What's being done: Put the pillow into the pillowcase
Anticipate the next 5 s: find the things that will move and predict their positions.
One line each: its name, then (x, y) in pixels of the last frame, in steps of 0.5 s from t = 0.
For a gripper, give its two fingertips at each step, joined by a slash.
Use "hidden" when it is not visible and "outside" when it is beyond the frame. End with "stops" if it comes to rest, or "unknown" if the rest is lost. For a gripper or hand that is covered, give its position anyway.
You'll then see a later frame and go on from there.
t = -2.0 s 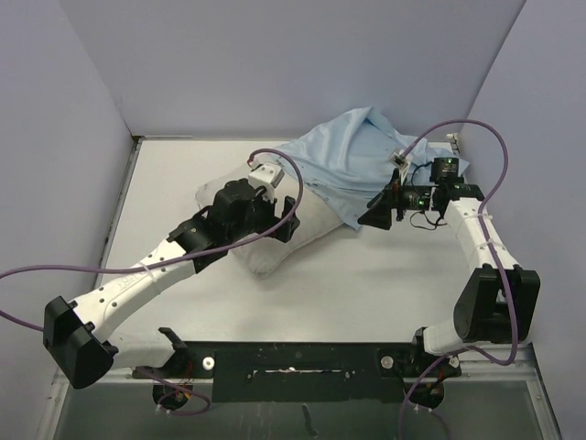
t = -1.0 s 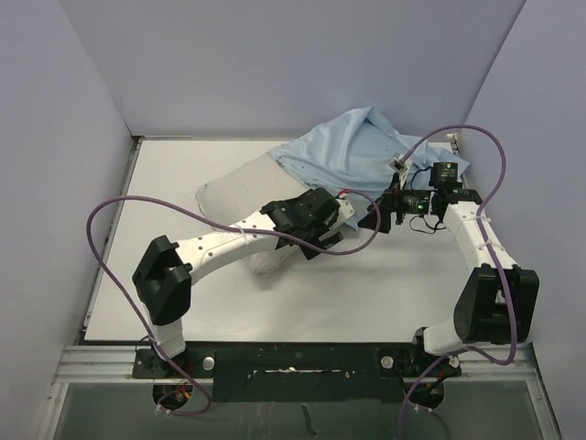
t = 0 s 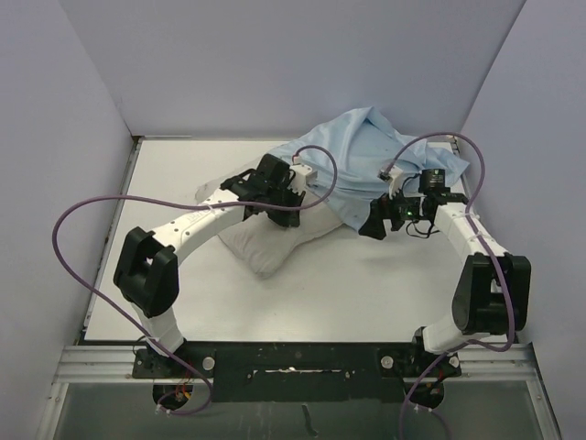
white pillow: (297, 195) (298, 198) (299, 198) (299, 195) (299, 193) (299, 193) (303, 194) (332, 223) (328, 220) (326, 220) (322, 230)
light blue pillowcase: (360, 161) (367, 159) (370, 158) (368, 157) (367, 156) (367, 154) (353, 134) (354, 160) (344, 159) (345, 159) (368, 190)
robot's left gripper: (298, 224)/(299, 225) (309, 221)/(310, 221) (308, 213)/(308, 213) (305, 208)/(306, 208) (305, 199)/(306, 198) (306, 197)/(307, 197) (306, 193)/(307, 193) (294, 200)/(294, 200) (281, 203)/(282, 203) (281, 203)/(282, 203) (275, 192)/(275, 191)
robot's right gripper: (359, 232)/(374, 217) (356, 236)/(371, 222) (360, 222)/(370, 213) (361, 205)/(362, 204) (353, 210)/(366, 194) (362, 206)/(366, 203) (353, 163)/(354, 162) (307, 182)/(308, 178) (333, 190)/(339, 169) (347, 184)/(349, 181) (288, 207)/(288, 206)

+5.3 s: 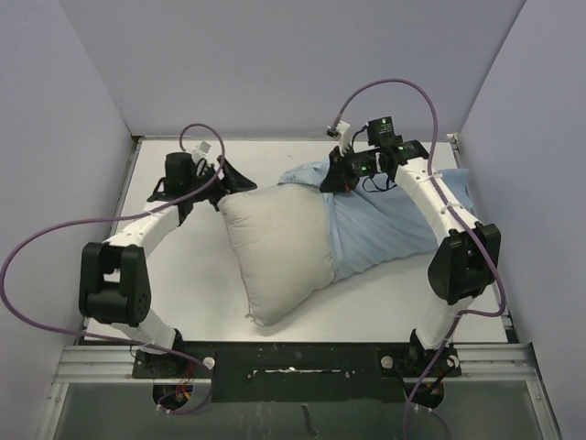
white pillow: (320, 237) (317, 234) (315, 225) (313, 215) (313, 213) (316, 208) (325, 199) (334, 193) (333, 190) (337, 184) (342, 183)
light blue pillowcase: (385, 214) (374, 209) (360, 198) (350, 185) (354, 180) (354, 174) (360, 169) (369, 171) (370, 174) (370, 172) (380, 166)
robot's left gripper: (243, 198)/(256, 185) (204, 216)/(225, 208) (253, 256)/(267, 249) (228, 250)/(244, 240) (253, 276)/(275, 270) (269, 268)/(274, 267) (290, 235)/(293, 234) (258, 242)/(281, 242) (286, 237)/(309, 266) (284, 231)/(287, 236) (294, 202)/(296, 203)
robot's right gripper: (320, 190)/(320, 189) (305, 183)/(306, 182) (266, 212)/(267, 207) (334, 220)/(336, 200) (337, 243)/(345, 227) (337, 239)/(338, 237) (303, 203)/(303, 202) (337, 232)/(342, 216) (355, 226)/(361, 212) (356, 228)/(362, 215) (362, 231)/(368, 217)

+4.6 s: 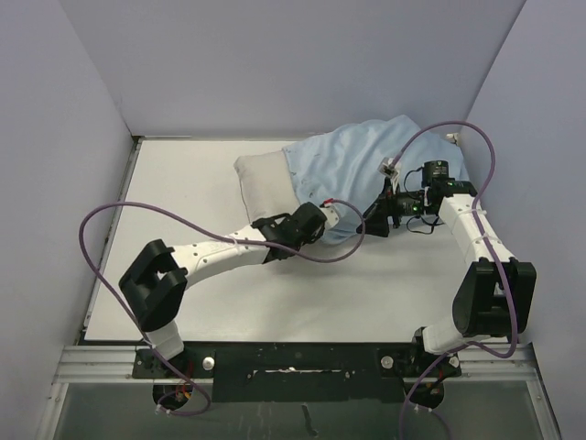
white pillow: (337, 183) (344, 182) (350, 179) (352, 177) (353, 188) (351, 199) (349, 204) stops
light blue pillowcase: (370, 172) (384, 164) (381, 147) (379, 139) (371, 148) (365, 159) (363, 166) (362, 170) (365, 181) stops
robot's left gripper: (287, 231)/(288, 233) (302, 199)/(303, 199) (317, 193)/(318, 193) (315, 194)/(316, 194) (295, 196)/(296, 195) (286, 216)/(287, 215) (287, 215)/(287, 214) (286, 215)/(287, 214) (275, 213)/(281, 207) (231, 211)/(247, 209) (290, 262)/(311, 276)
robot's right gripper: (357, 229)/(363, 216) (363, 231)/(370, 216) (368, 216)/(386, 202) (373, 199)/(379, 195) (332, 174)/(332, 172) (328, 206)/(330, 189) (357, 231)/(367, 214) (353, 217)/(353, 216) (328, 215)/(328, 213) (329, 215)/(332, 202) (349, 242)/(354, 224)

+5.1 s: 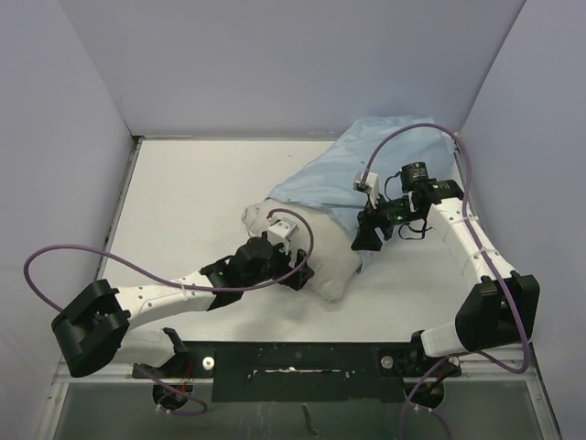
white pillow: (350, 207) (354, 199) (359, 192) (353, 200) (353, 199) (353, 197) (361, 181) (368, 175) (367, 172) (370, 175) (361, 191)
light blue pillowcase: (370, 180) (369, 177) (368, 175) (370, 185) (370, 184) (370, 184) (383, 168) (394, 164) (390, 159) (385, 150) (370, 162)
robot's left gripper: (291, 259)/(313, 272) (304, 255)/(307, 256) (305, 242)/(309, 244) (287, 239)/(306, 260) (332, 242)/(349, 274) (329, 252)/(330, 253) (320, 199)/(321, 199) (341, 188)/(342, 187) (335, 179)/(336, 178) (315, 200)/(316, 199) (284, 230)/(288, 226)
robot's right gripper: (352, 247)/(358, 230) (348, 233)/(349, 232) (317, 224)/(318, 221) (351, 223)/(353, 207) (361, 220)/(365, 207) (362, 225)/(367, 211) (362, 228)/(369, 212) (362, 229)/(377, 216) (371, 206)/(372, 205) (321, 179)/(321, 178) (306, 225)/(306, 206)

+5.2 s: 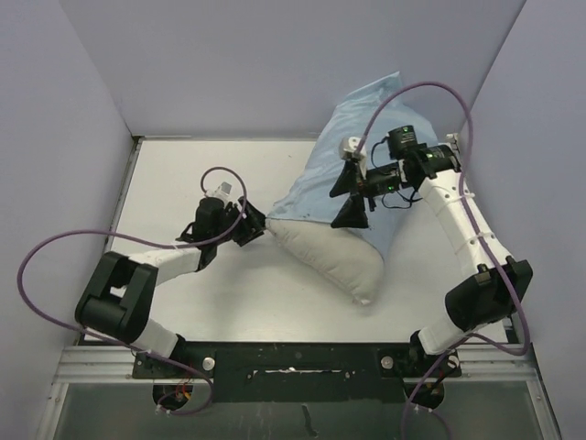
white pillow: (356, 199) (354, 201) (357, 199) (359, 190) stops
light blue pillowcase: (363, 168) (362, 169) (363, 167) (366, 165) (371, 175) (367, 179) (366, 180) (367, 179) (367, 181) stops
robot's left gripper: (263, 231)/(274, 222) (246, 245)/(258, 241) (293, 255)/(311, 259) (297, 230)/(300, 231) (280, 216)/(294, 217) (265, 232)/(284, 240) (296, 257)/(313, 267) (314, 245)/(316, 246) (301, 239)/(312, 245) (260, 249)/(281, 266) (293, 243)/(314, 251)
robot's right gripper: (331, 225)/(329, 195) (338, 233)/(343, 210) (336, 222)/(337, 221) (325, 218)/(325, 217) (305, 218)/(305, 216) (340, 223)/(340, 199) (345, 263)/(348, 248) (324, 234)/(323, 232) (316, 263)/(316, 257) (351, 237)/(352, 213) (360, 245)/(366, 222)

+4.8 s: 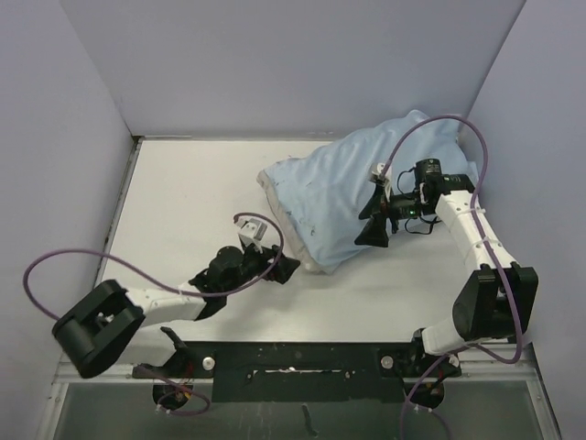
white pillow: (357, 190) (362, 187) (362, 185) (368, 183) (375, 192) (361, 193) (365, 205) (364, 207) (368, 205) (363, 200) (351, 203)
light blue pillowcase: (365, 186) (368, 184) (367, 182) (373, 179) (385, 184) (367, 184) (371, 193) (370, 195) (374, 193) (366, 195) (353, 199)
robot's left gripper: (277, 251)/(300, 261) (316, 239)/(317, 239) (312, 237)/(313, 237) (329, 211)/(330, 212) (299, 211)/(300, 210) (275, 214)/(285, 203) (256, 237)/(273, 236) (276, 253)/(288, 253) (292, 250)/(300, 249) (304, 231)/(305, 232) (261, 229)/(273, 228)
robot's right gripper: (355, 242)/(359, 217) (386, 233)/(402, 219) (397, 198)/(410, 205) (409, 141)/(410, 142) (363, 137)/(372, 134) (323, 201)/(328, 171) (321, 233)/(328, 203) (329, 250)/(331, 221) (331, 236)/(331, 231) (276, 217)/(275, 215) (327, 218)/(328, 194)

